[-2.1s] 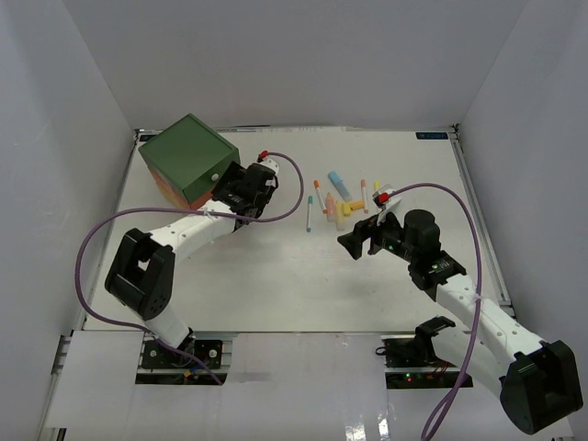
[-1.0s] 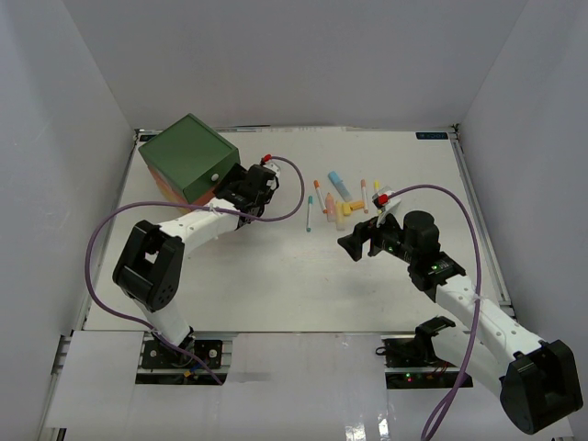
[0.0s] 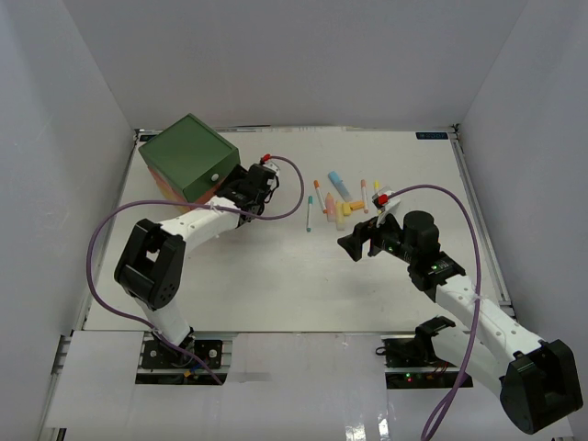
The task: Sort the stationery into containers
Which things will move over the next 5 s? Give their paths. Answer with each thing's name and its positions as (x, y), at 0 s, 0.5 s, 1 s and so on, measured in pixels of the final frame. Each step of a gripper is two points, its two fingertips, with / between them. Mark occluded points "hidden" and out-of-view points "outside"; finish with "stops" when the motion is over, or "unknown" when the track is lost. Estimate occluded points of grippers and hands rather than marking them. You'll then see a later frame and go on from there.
red drawer: (196, 175) (206, 181) (220, 189) (231, 194) stops
robot's left gripper: (222, 190)/(240, 204) (229, 194)/(248, 208) (247, 201)/(265, 215) (258, 206)/(278, 220) (268, 189)/(295, 201) (298, 184)/(322, 188) (299, 201)/(317, 204) (303, 212)/(314, 214) (306, 217)/(309, 218) (297, 183)/(300, 185) (238, 192)/(241, 194)
robot's right gripper: (338, 239)/(359, 224) (338, 239)/(359, 224) (338, 239)/(359, 224) (338, 239)/(359, 224) (338, 239)/(359, 224) (340, 239)/(361, 224) (344, 241)/(365, 227) (345, 245)/(367, 231) (347, 247)/(369, 234) stops

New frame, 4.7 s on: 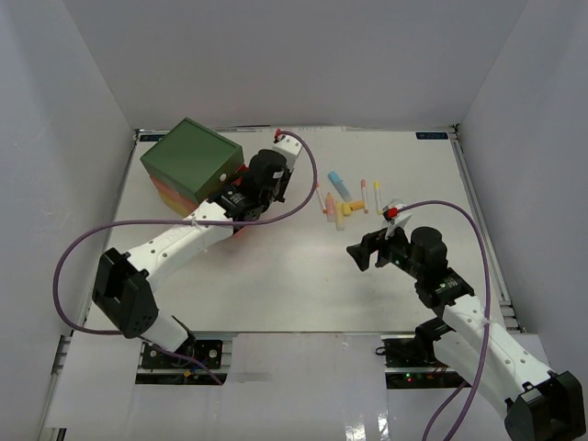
yellow-capped white marker: (378, 198) (378, 198) (378, 198) (378, 198) (378, 198) (376, 196) (362, 195) (328, 207) (324, 208) (320, 208) hidden
robot's left gripper: (276, 178)/(279, 180) (236, 192)/(241, 195) (227, 181)/(255, 192) (222, 179)/(254, 186) (219, 179)/(251, 185) (229, 182)/(260, 188) (264, 188)/(289, 190) (308, 196)/(331, 196) (323, 200)/(333, 200) (321, 198)/(325, 199) (259, 168)/(263, 170)
robot's right gripper: (348, 247)/(370, 234) (347, 249)/(370, 236) (348, 239)/(373, 229) (363, 192)/(388, 192) (368, 198)/(384, 198) (377, 200)/(380, 200) (358, 194)/(361, 194) (327, 212)/(329, 211) (323, 213)/(325, 212) (318, 218)/(332, 210) (324, 225)/(347, 214)

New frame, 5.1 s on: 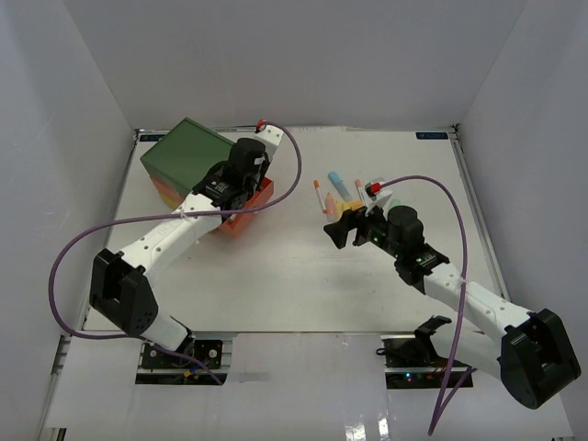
salmon-capped white marker: (362, 196) (362, 196) (362, 196) (362, 196) (366, 197) (357, 202) (333, 206) (321, 211) (318, 211) hidden hidden
robot's left gripper: (250, 167)/(254, 169) (234, 168)/(251, 177) (224, 164)/(256, 174) (217, 169)/(250, 175) (221, 170)/(254, 176) (246, 177)/(274, 181) (299, 194)/(325, 195) (310, 195)/(328, 195) (317, 194)/(321, 194) (261, 171)/(265, 172) (238, 172)/(253, 181)
robot's right gripper: (325, 226)/(348, 215) (339, 219)/(364, 211) (357, 188)/(379, 185) (355, 193)/(371, 190) (365, 196)/(369, 196) (374, 199)/(377, 199) (329, 207)/(332, 206) (318, 210)/(319, 208) (312, 214)/(323, 205) (319, 218)/(341, 206) (319, 219)/(343, 207)

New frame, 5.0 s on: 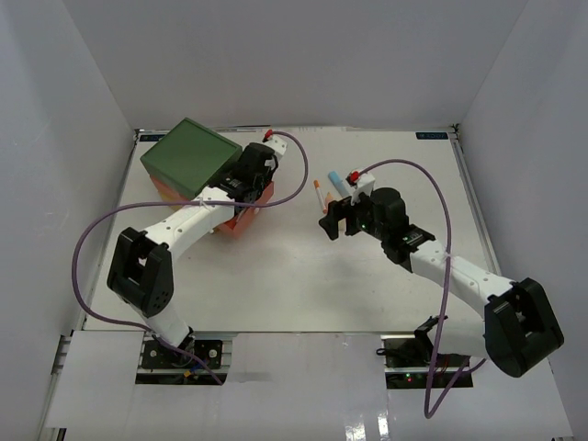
orange-capped white marker: (321, 197) (321, 197) (321, 197) (320, 201) (315, 207) (306, 208) (297, 205) (283, 202) (244, 204) (242, 208) hidden
robot's left gripper: (239, 172)/(252, 180) (227, 155)/(260, 165) (211, 172)/(245, 176) (210, 171)/(244, 175) (243, 175)/(272, 176) (284, 195)/(310, 192) (299, 195)/(305, 194) (284, 181)/(289, 182) (236, 176)/(244, 180) (244, 167)/(269, 176) (277, 201)/(301, 208)
robot's right gripper: (320, 220)/(344, 208) (308, 195)/(332, 185) (313, 201)/(325, 196) (317, 200)/(320, 199) (316, 210)/(318, 209) (303, 210)/(305, 209) (301, 211)/(303, 210) (296, 217)/(316, 206) (308, 230)/(331, 218) (320, 231)/(345, 218) (330, 232)/(356, 220)

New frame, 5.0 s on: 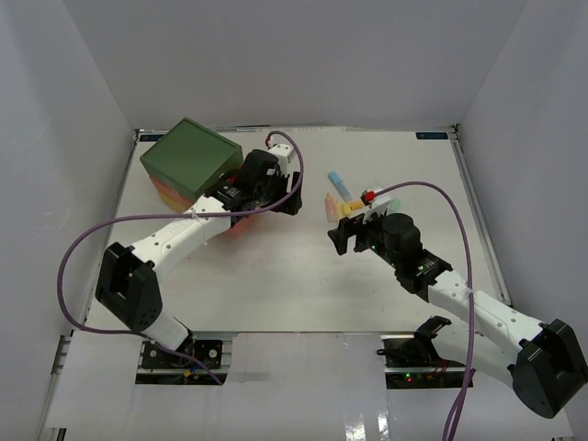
red drawer: (233, 195) (233, 195) (223, 189) (205, 180) (200, 178) (200, 178) (200, 178) (200, 178) (200, 178) (200, 178) (205, 180)
yellow drawer: hidden hidden hidden (204, 188) (204, 188) (204, 188) (204, 188) (204, 188) (204, 188) (204, 188) (227, 203)
robot's left gripper: (276, 197)/(301, 203) (267, 204)/(293, 210) (252, 201)/(278, 209) (234, 194)/(260, 202) (233, 188)/(259, 197) (236, 195)/(262, 208) (227, 212)/(251, 225) (225, 208)/(249, 222) (229, 204)/(253, 217) (232, 205)/(255, 218) (255, 215)/(278, 229)
robot's right gripper: (329, 231)/(355, 219) (333, 234)/(359, 223) (334, 236)/(360, 224) (335, 237)/(361, 225) (337, 240)/(363, 229) (337, 240)/(363, 229) (337, 243)/(362, 231) stops

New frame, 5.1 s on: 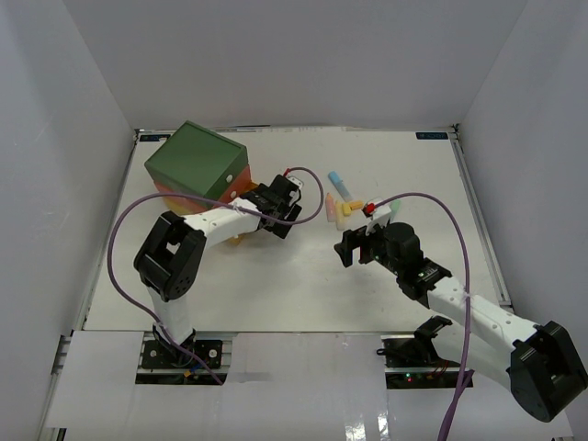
pale green highlighter: (390, 216) (390, 216) hidden (390, 216) (369, 218) (347, 221) (328, 223) (324, 222) (301, 210) (248, 215) hidden
robot's left gripper: (257, 216)/(280, 230) (271, 227)/(295, 239) (268, 186)/(297, 197) (224, 176)/(258, 183) (232, 179)/(265, 187) (279, 191)/(306, 194) (307, 205)/(330, 205) (324, 205)/(330, 205) (302, 189)/(309, 190) (246, 194)/(256, 198) (245, 187)/(269, 197)
robot's right gripper: (335, 245)/(361, 233) (339, 241)/(366, 231) (371, 219)/(400, 221) (384, 212)/(403, 218) (389, 217)/(396, 219) (336, 215)/(343, 213) (322, 220)/(327, 217) (321, 221)/(326, 218) (320, 227)/(341, 215) (328, 231)/(352, 221) (337, 220)/(362, 212)

